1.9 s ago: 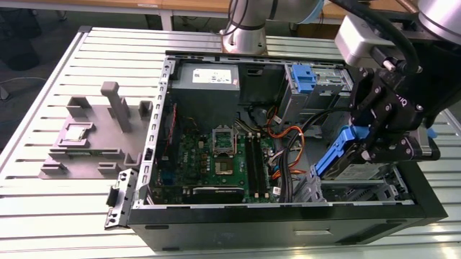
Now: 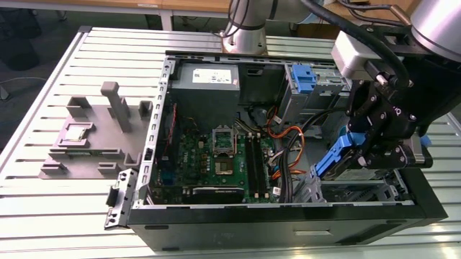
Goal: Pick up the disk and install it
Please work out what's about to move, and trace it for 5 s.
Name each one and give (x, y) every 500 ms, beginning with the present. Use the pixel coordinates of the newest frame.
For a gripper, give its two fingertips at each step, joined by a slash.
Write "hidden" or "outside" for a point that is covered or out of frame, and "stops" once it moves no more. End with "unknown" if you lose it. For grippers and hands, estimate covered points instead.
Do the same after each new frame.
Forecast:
hard disk in blue caddy: (364, 160) (357, 166) (350, 172) (343, 178) (336, 184) stops
gripper: (347, 149)/(353, 165) (346, 150)/(352, 167) (345, 152)/(352, 169) (344, 150)/(353, 172) (344, 149)/(353, 175) (343, 149)/(353, 175) (343, 150)/(353, 176) (347, 164)/(347, 165) stops

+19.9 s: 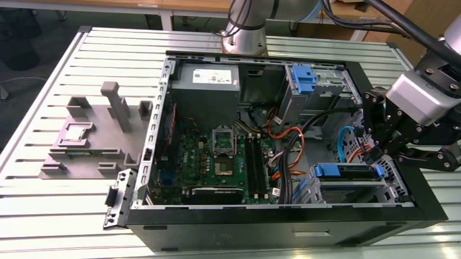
gripper: (371, 159)/(371, 159) (373, 158)/(373, 159) (374, 157)/(374, 157) (376, 155)/(376, 155) (378, 153)/(378, 154) (379, 152)/(379, 152) (380, 150)/(380, 150) stops

